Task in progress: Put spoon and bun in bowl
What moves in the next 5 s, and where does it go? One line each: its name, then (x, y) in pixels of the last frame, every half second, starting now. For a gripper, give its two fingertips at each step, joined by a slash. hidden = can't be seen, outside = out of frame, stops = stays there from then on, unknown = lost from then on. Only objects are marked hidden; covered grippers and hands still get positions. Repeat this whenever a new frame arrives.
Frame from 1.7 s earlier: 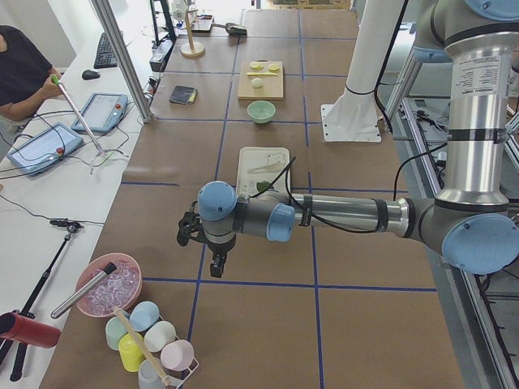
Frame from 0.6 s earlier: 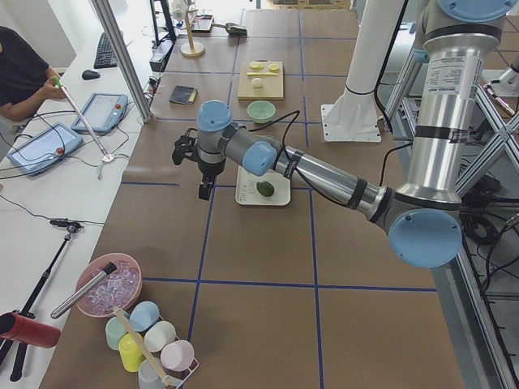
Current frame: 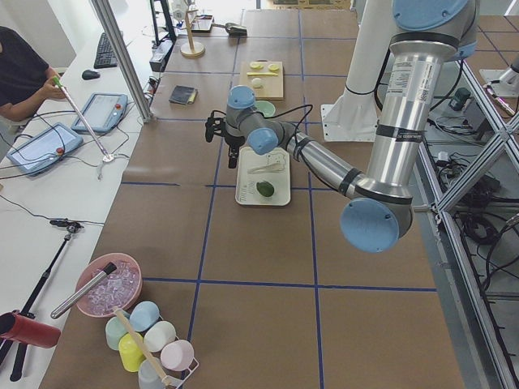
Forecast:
white spoon: (267, 169) (267, 169) (267, 169) (267, 169) (267, 169) (264, 160) (258, 140) (252, 122) (254, 118) (255, 115) (256, 113)
robot's left gripper: (232, 167)/(234, 149) (245, 166)/(244, 150) (251, 171)/(250, 157) (258, 173)/(256, 160) (259, 172)/(258, 165) (260, 170)/(259, 167) (258, 150)/(257, 148) (245, 124)/(244, 121) (243, 115)/(242, 112) (249, 112)/(248, 109) (248, 112)/(245, 102)
robot's right gripper: outside (250, 1)/outside (249, 3)/outside (249, 3)/outside (249, 3)/outside (249, 3)/outside (247, 6)/(248, 3) (241, 18)/(243, 14) (239, 35)/(241, 29) (241, 45)/(244, 40) (246, 57)/(249, 50)

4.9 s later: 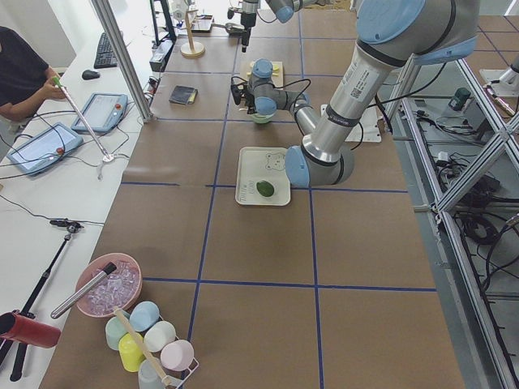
robot's left gripper: (249, 113)/(247, 106) (244, 110)/(239, 93) (229, 110)/(225, 92) (216, 121)/(213, 103) (214, 128)/(211, 110) (213, 128)/(211, 110) (213, 129)/(211, 111) (208, 135)/(209, 118) (199, 164)/(207, 147) (191, 183)/(203, 166) (190, 192)/(202, 176)
robot's right gripper: (244, 52)/(247, 46) (250, 68)/(252, 60) (254, 79)/(256, 70) (261, 88)/(262, 79) (258, 87)/(259, 78) (255, 84)/(256, 76) (256, 83)/(256, 80) (253, 78)/(253, 77) (248, 82)/(249, 81) (254, 98)/(254, 97) (254, 100)/(256, 95)

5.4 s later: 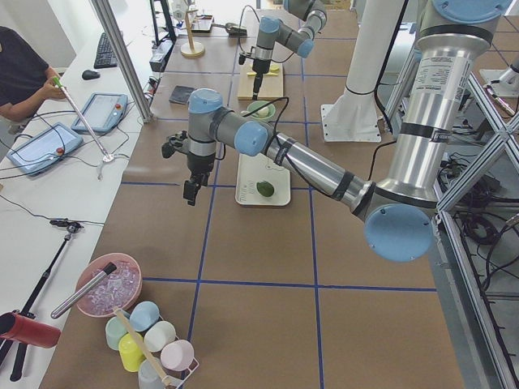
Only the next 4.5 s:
robot's left gripper: (192, 204)/(204, 187) (196, 227)/(208, 205) (212, 251)/(221, 226) (212, 269)/(222, 242) (213, 271)/(223, 244) (214, 272)/(224, 245) (222, 281)/(231, 253) (226, 292)/(233, 262) stops
robot's right gripper: (253, 99)/(256, 92) (243, 80)/(246, 73) (237, 47)/(238, 40) (241, 24)/(239, 17) (254, 10)/(252, 4) (259, 7)/(256, 1) (261, 5)/outside stops

